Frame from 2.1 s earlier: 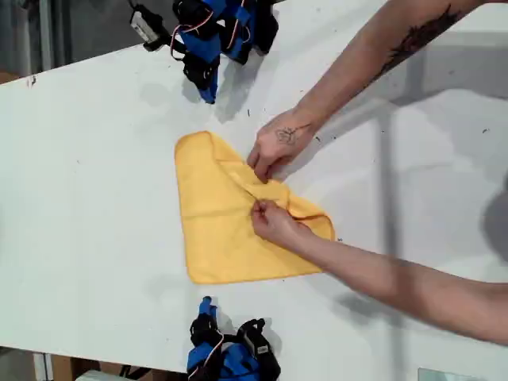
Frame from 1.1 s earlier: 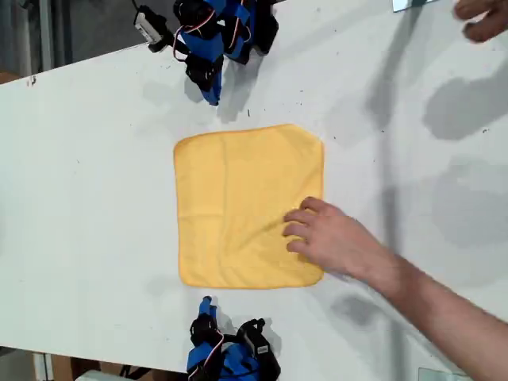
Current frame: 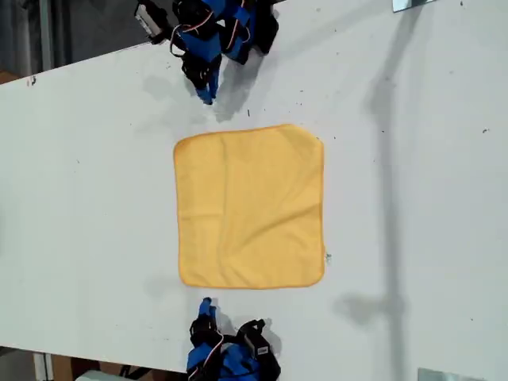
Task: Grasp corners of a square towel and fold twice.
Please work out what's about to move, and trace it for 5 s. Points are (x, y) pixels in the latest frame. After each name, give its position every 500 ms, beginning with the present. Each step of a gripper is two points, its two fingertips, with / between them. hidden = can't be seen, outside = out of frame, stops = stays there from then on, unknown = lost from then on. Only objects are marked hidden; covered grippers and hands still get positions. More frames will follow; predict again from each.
yellow square towel: (250, 208) (250, 208) (251, 208) (251, 209) (253, 208) (253, 208) (254, 208) (253, 206) (249, 203) (224, 204) (185, 208)
right gripper (upper): (209, 103)/(214, 98) (236, 123)/(241, 109) (281, 144)/(273, 122) (310, 155)/(295, 133) (304, 148)/(299, 142) (303, 148)/(300, 143) (303, 148)/(300, 143) (295, 146)/(292, 142) (278, 143)/(276, 140) (216, 146)/(217, 142) (158, 152)/(160, 149)
left gripper (lower): (207, 298)/(214, 307) (221, 281)/(225, 288) (221, 279)/(227, 286) (227, 278)/(231, 284) (242, 274)/(244, 281) (285, 273)/(285, 280) (310, 269)/(311, 278) (310, 264)/(311, 273) (294, 260)/(295, 265) (230, 258)/(231, 263) (155, 275)/(157, 280)

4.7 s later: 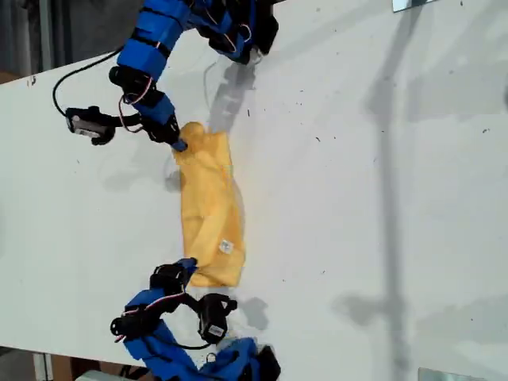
yellow square towel: (210, 207) (172, 208) (177, 208) (185, 208) (187, 209) (186, 209) (185, 202) (183, 158) (178, 174) (177, 189) (178, 194)
right gripper (upper): (183, 148)/(185, 144) (145, 154)/(148, 151) (157, 153)/(159, 149) (171, 150)/(174, 147) (184, 170)/(177, 140) (183, 165)/(178, 133) (192, 150)/(188, 122) (191, 102)/(187, 90) (157, 150)/(157, 143) (164, 195)/(167, 191) (170, 190)/(171, 176)
left gripper (lower): (194, 260)/(195, 266) (136, 283)/(137, 287) (154, 281)/(156, 286) (179, 278)/(181, 283) (182, 277)/(184, 289) (180, 287)/(184, 303) (195, 300)/(203, 313) (201, 300)/(209, 311) stops

